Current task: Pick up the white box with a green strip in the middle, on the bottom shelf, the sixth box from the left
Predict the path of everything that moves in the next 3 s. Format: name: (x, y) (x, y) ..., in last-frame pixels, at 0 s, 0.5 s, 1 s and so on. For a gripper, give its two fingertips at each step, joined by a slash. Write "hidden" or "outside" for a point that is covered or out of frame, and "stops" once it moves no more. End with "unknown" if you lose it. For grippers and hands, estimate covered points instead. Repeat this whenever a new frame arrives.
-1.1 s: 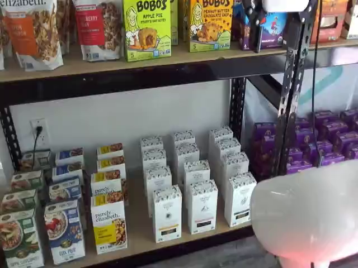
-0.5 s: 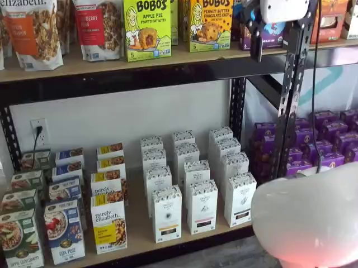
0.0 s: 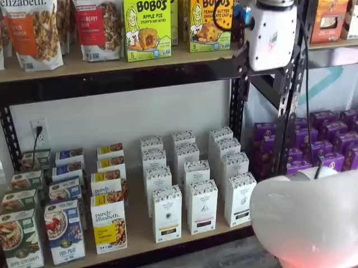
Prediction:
gripper: (245, 98)/(276, 93) (235, 131)/(263, 125) (227, 166)/(253, 158) (225, 189)/(249, 180) (224, 193)/(247, 185) stops

